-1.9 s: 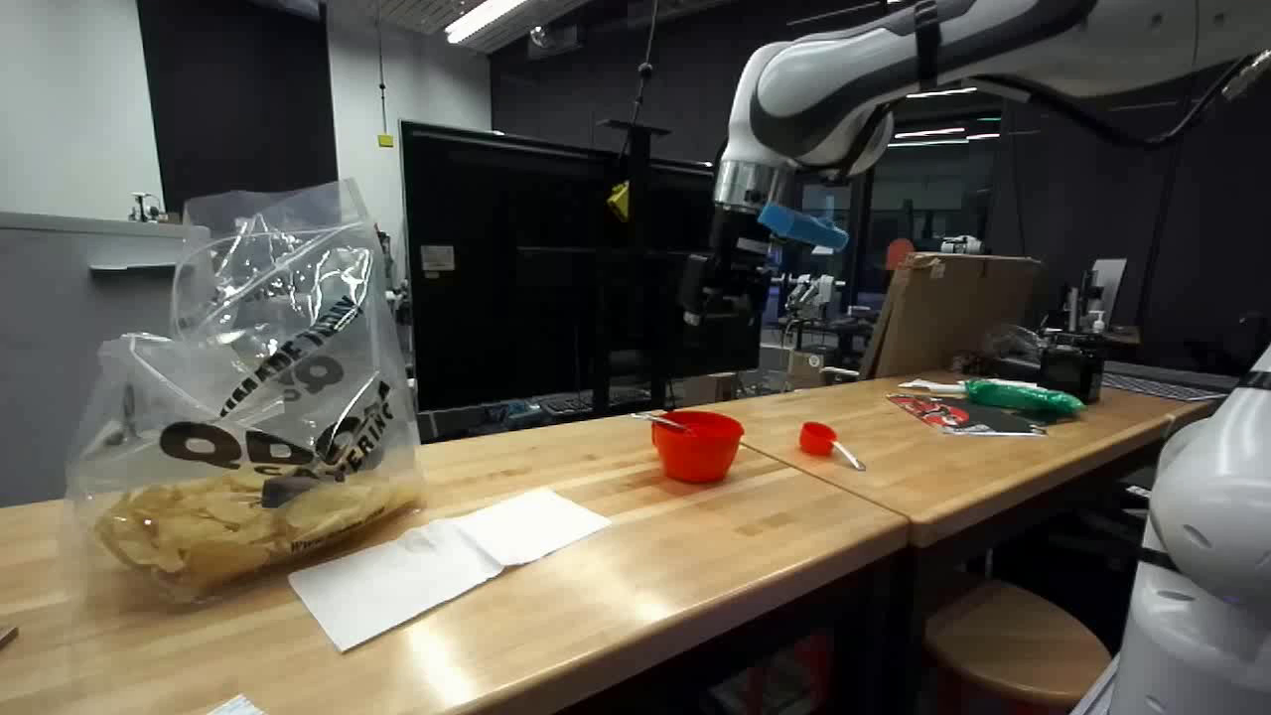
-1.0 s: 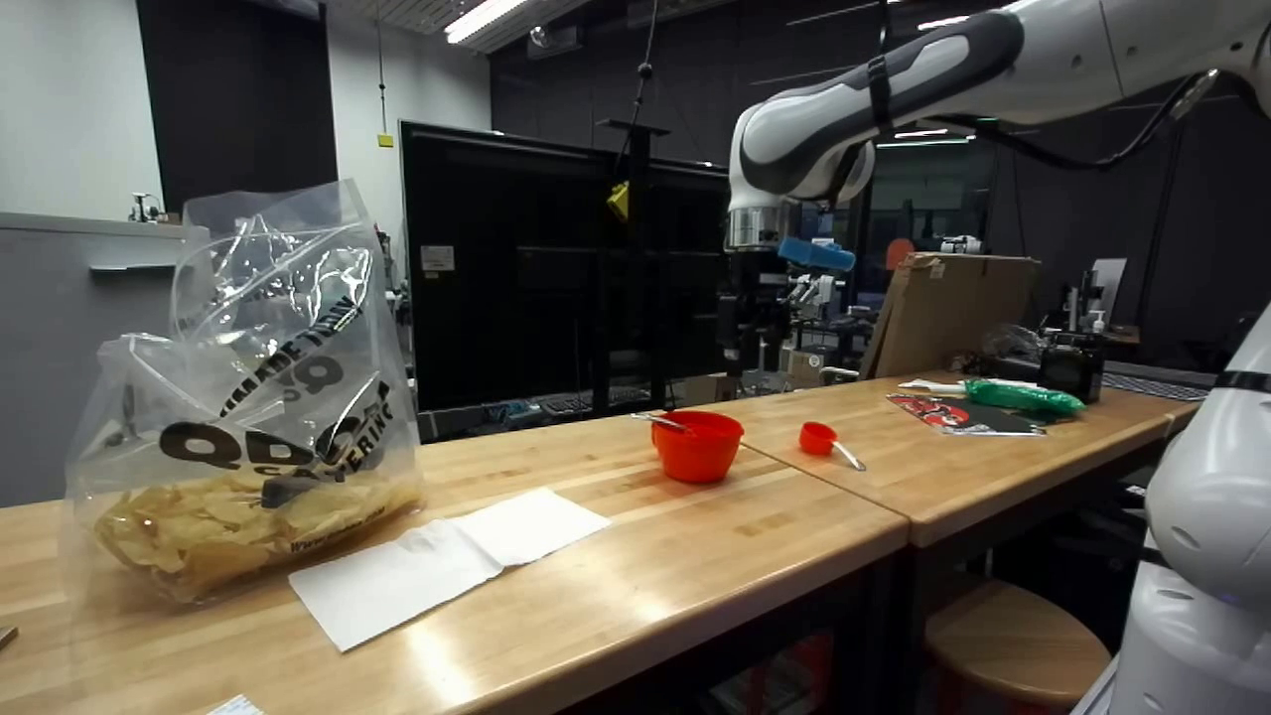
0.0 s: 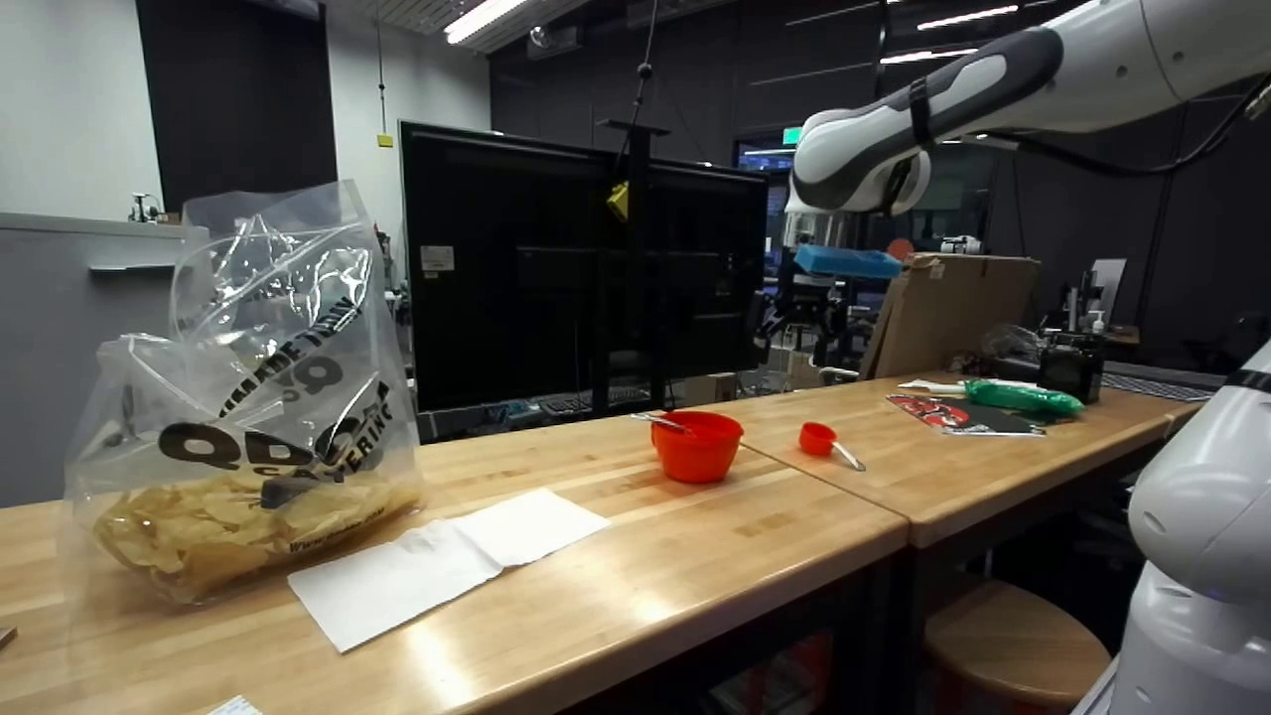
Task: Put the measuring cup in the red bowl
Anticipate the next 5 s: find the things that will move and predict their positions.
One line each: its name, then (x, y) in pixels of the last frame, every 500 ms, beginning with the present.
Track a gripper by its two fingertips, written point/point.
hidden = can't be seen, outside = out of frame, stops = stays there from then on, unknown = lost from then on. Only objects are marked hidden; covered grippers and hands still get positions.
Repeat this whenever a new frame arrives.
gripper: (815, 364)/(765, 362) (834, 379)/(776, 381) (873, 346)/(826, 352) (895, 361)/(846, 353) (928, 380)/(878, 367) (979, 392)/(931, 390) (922, 407)/(873, 412) (911, 430)/(865, 432) (890, 418)/(852, 421) (861, 423)/(825, 429) (864, 419)/(827, 424)

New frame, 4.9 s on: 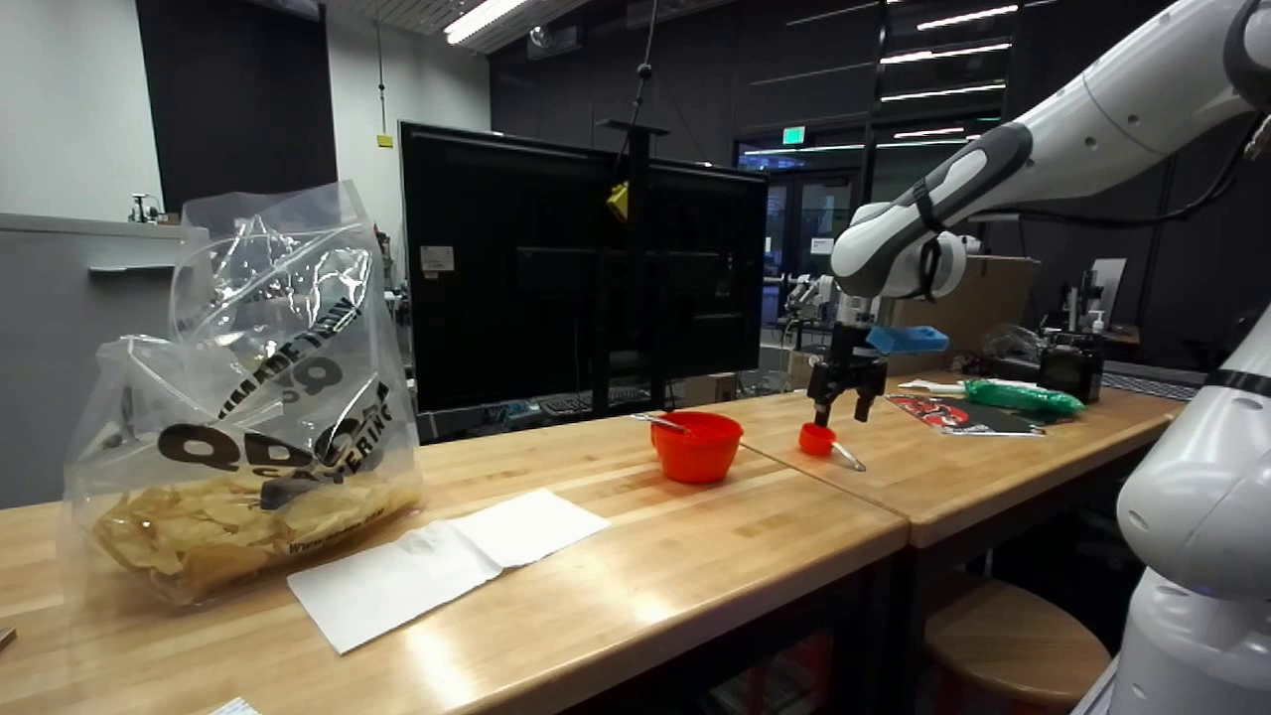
gripper: (859, 419)/(823, 425) (876, 424)/(839, 428) (872, 439)/(835, 443) (864, 442)/(827, 446) (854, 434)/(818, 437) (863, 440)/(826, 444) (897, 467)/(858, 470) (897, 467)/(860, 472) (877, 436)/(840, 442) (850, 381)/(812, 385) (847, 386)/(809, 391)

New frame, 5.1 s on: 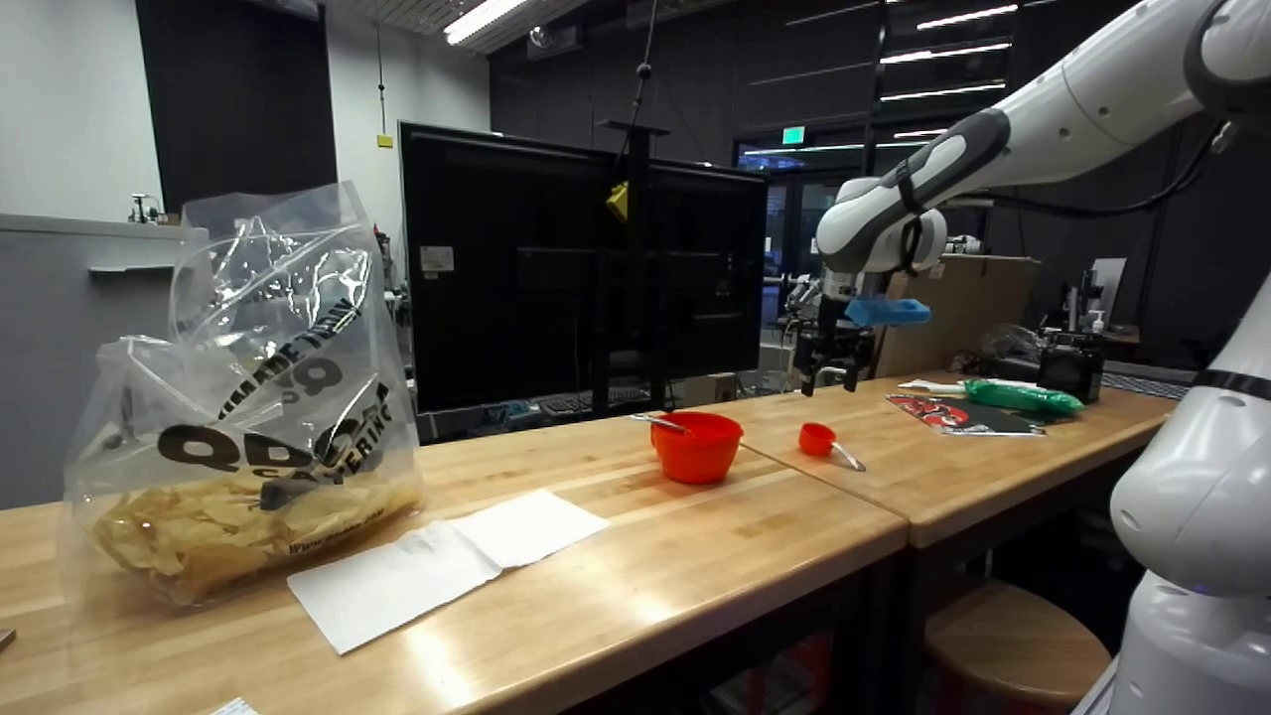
gripper: (847, 389)/(809, 393) (850, 410)/(811, 415) (853, 417)/(813, 421) (855, 419)/(813, 422) (858, 412)/(816, 415) (896, 432)/(853, 433) (894, 423)/(853, 427) (879, 427)/(840, 432) stops

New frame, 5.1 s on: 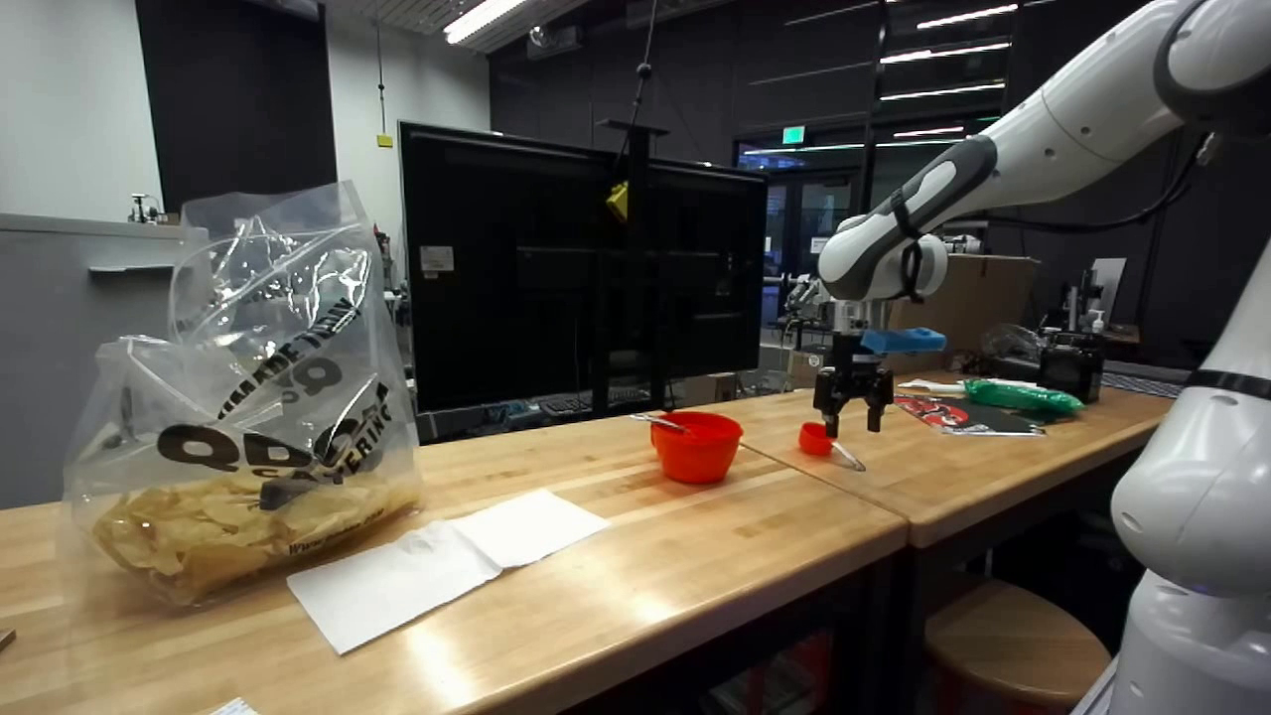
red measuring cup: (826, 445) (826, 445) (826, 445) (826, 445) (826, 445) (830, 445) (832, 433) (832, 419) (802, 392) (784, 399) (770, 400)
gripper: (872, 430)/(834, 436) (872, 431)/(834, 437) (868, 432)/(834, 439) (871, 440)/(839, 446) (864, 441)/(833, 448) (850, 448)/(836, 452) (850, 449)/(845, 450) (845, 424)/(840, 425) (815, 398)/(811, 401) (798, 403)/(794, 406) (782, 400)/(779, 403)

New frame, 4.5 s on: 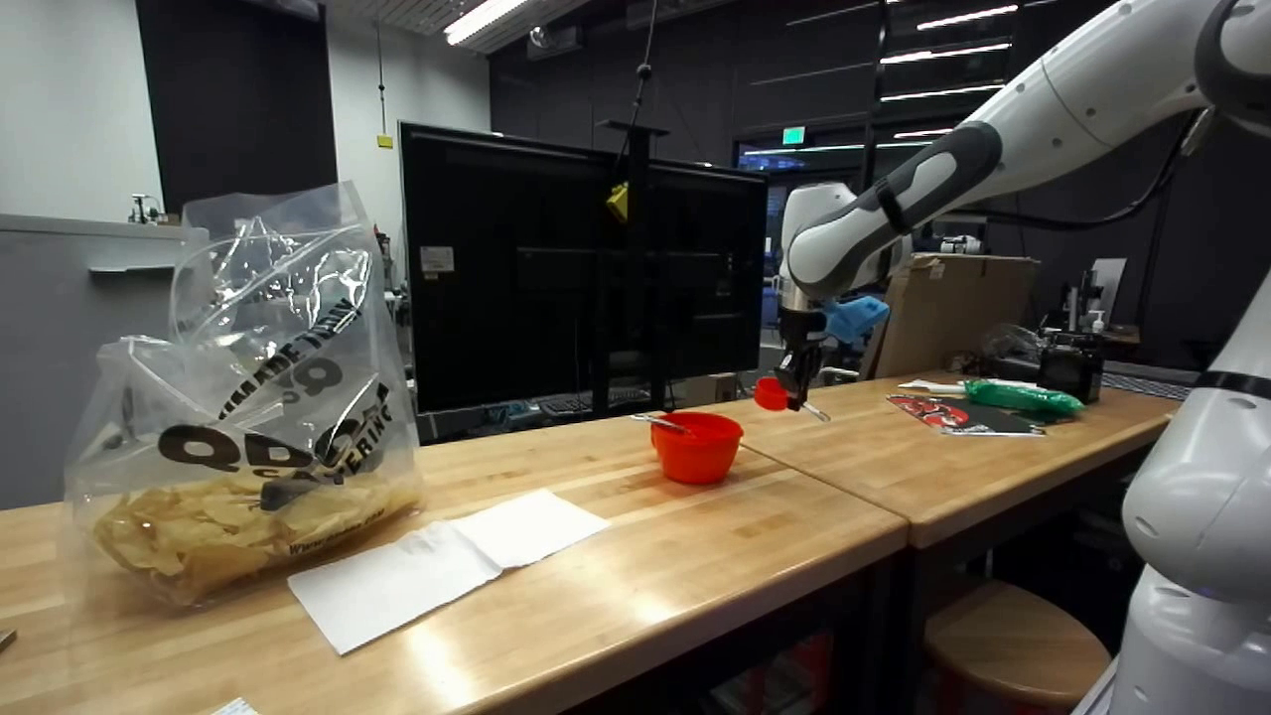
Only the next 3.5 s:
red measuring cup: (784, 399) (771, 400) (758, 401) (745, 404) (736, 412) (730, 422) (723, 437) (723, 437)
gripper: (799, 404)/(795, 407) (783, 399)/(779, 403) (769, 403)/(765, 407) (760, 408)/(757, 411) (750, 418)/(748, 422) (748, 418)/(743, 426) (754, 406)/(741, 428) (783, 367)/(762, 389)

